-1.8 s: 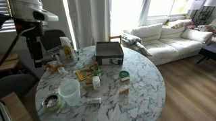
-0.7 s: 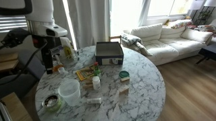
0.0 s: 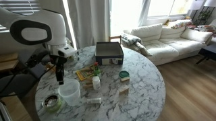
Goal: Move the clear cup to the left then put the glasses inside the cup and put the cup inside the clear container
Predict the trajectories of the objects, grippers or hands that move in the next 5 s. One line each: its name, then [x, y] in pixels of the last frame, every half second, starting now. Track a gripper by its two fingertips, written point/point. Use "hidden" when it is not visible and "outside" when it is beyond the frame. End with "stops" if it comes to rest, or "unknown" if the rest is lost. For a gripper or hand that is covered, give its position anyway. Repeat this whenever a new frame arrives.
clear plastic cup: [70, 92] [70, 92] [70, 92] [61, 81] [58, 72] [57, 73] stops
gripper: [62, 84]/[62, 76] [65, 88]/[65, 80] [66, 86]/[65, 83] [59, 73]/[59, 73] [55, 65]/[55, 65] [56, 64]/[54, 63] [58, 53]/[56, 48] [58, 53]/[57, 48] [65, 54]/[67, 49] [74, 54]/[76, 50] [77, 53]/[79, 48]

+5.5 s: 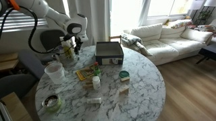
glasses with dark lenses: [76, 55] [76, 56] [77, 56] [80, 55] [83, 56] [84, 57] stops
gripper: [77, 54]/[79, 51] [76, 55]/[78, 52] [76, 54]/[78, 52] [77, 53]/[78, 51] [79, 51]/[79, 50] [80, 50]/[80, 49] [83, 51]/[83, 47] [84, 51]/[84, 47] [87, 55]/[86, 51] [89, 58]/[87, 53] [90, 58]/[87, 55]

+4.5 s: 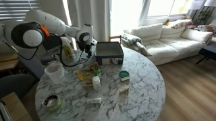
glasses with dark lenses: [84, 57] [85, 57] [86, 57] [89, 51] [88, 41] [79, 37] [69, 38] [67, 38] [60, 38] [53, 39] [52, 47]
gripper: [89, 58]/[87, 53] [90, 58]/[88, 55] [91, 57]/[89, 55] [95, 51]/[93, 49] [95, 39]/[93, 37] [86, 37]/[83, 35] [75, 37]/[72, 35] [75, 38]/[72, 36] [69, 33]/[65, 32] [58, 38]/[52, 37] [57, 41]/[51, 40]

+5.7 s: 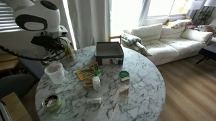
glasses with dark lenses: [50, 57] [51, 62] [52, 66] [52, 67] [54, 71] [56, 75] stops
gripper: [56, 53]/[50, 51] [56, 57]/[50, 56] [58, 57]/[51, 57] [59, 56]/[52, 56] [62, 55]/[50, 56] [65, 62]/[53, 61] [58, 70]/[47, 67] [56, 72]/[49, 69] [61, 69]/[50, 65] [63, 73]/[53, 69] [65, 74]/[59, 72]

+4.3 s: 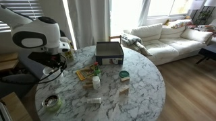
clear plastic cup: [54, 74] [54, 75] [57, 73] [56, 60] [56, 44] [61, 46] [63, 48] [63, 53] [65, 56] stops
glasses with dark lenses: [56, 76] [56, 77] [58, 75] [57, 63] [57, 47] [63, 48] [64, 50] [64, 55] [67, 58] stops
gripper: [62, 71]/[51, 67] [66, 75]/[58, 72] [64, 71]/[62, 70] [63, 59]/[63, 59] [63, 40]/[62, 40] [69, 42]/[68, 42] [69, 46]/[69, 46] [69, 51]/[69, 51] [73, 50]/[68, 48] [74, 41]/[64, 39] [70, 33]/[58, 31]

